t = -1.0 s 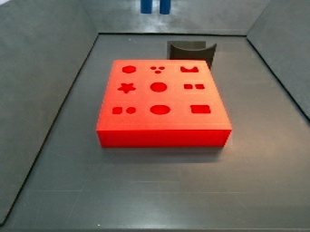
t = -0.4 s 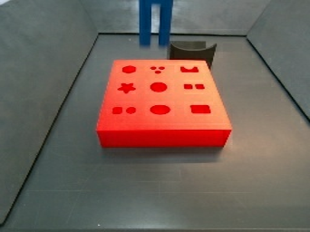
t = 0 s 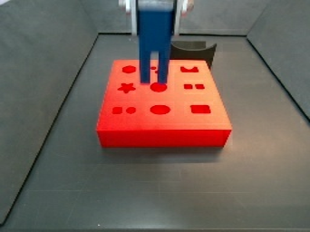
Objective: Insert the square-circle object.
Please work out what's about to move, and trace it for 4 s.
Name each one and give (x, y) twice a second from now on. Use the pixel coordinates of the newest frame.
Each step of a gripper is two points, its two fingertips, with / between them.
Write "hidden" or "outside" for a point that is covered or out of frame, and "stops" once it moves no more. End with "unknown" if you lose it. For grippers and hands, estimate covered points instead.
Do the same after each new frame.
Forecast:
blue two-pronged peg: (155, 43) (138, 69) (125, 74) (124, 81) (125, 85) (123, 86) (122, 90) (127, 100) (127, 108)
gripper: (169, 33)/(139, 33) (153, 58)/(127, 59) (137, 66)/(113, 66) (132, 74)/(109, 75) (137, 77)/(113, 77) (130, 78)/(107, 78) (133, 82)/(110, 83) (139, 93)/(117, 93) (138, 102)/(117, 101)

